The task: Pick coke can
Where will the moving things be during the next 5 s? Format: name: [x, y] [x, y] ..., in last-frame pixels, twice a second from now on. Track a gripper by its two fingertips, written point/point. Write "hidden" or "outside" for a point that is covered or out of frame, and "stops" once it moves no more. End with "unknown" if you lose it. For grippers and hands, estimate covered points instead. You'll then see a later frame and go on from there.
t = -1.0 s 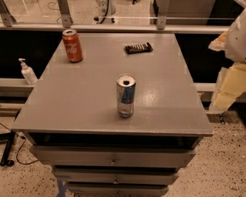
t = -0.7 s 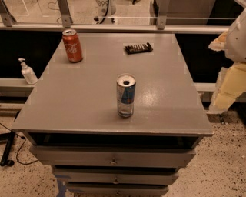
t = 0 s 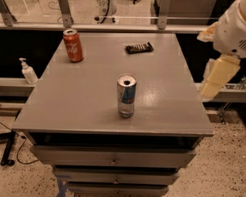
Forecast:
robot gripper: [203, 99]/[199, 38] [174, 78]/[171, 22] [138, 62]/[140, 7] [135, 62]/[138, 8] [125, 62]/[133, 13] [104, 57]/[119, 18] [87, 51]/[105, 20] [74, 47]/[94, 23] [65, 50]/[84, 28] [63, 50]/[77, 32] [62, 47]/[70, 36]

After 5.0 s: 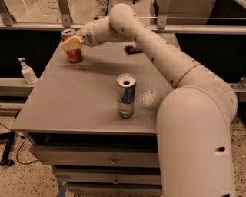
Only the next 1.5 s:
red Coca-Cola can: [72, 46] [74, 44] [85, 36] [94, 30]
robot gripper: [62, 47]/[70, 36] [66, 43]/[73, 34] [77, 34]/[84, 26] [87, 28]/[93, 21]

